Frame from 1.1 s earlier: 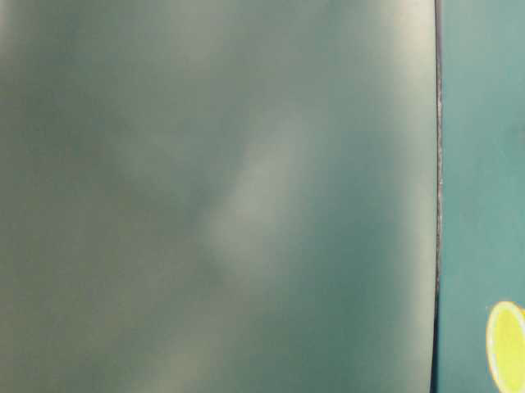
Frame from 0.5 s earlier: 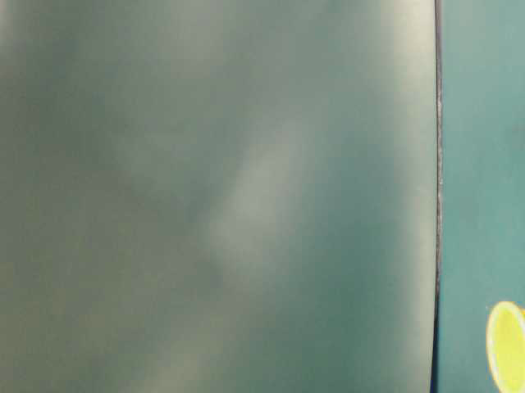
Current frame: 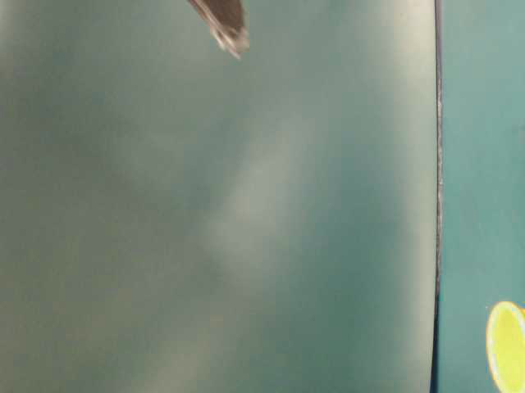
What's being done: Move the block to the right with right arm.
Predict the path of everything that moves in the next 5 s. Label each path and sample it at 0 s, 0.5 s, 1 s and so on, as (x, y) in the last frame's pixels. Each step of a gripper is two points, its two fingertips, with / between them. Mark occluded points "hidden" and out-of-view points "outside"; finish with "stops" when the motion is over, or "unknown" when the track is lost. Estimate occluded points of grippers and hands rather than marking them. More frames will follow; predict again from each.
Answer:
orange block: hidden hidden hidden hidden hidden hidden (523, 70) (450, 46) hidden hidden hidden
black robot gripper: (239, 57)/(247, 45) (373, 105)/(391, 90) (488, 100)/(505, 89) (523, 86)/(523, 76) (523, 78)/(523, 72) (523, 78)/(523, 69) (523, 77)/(523, 67) (442, 53)/(466, 40) outside outside outside

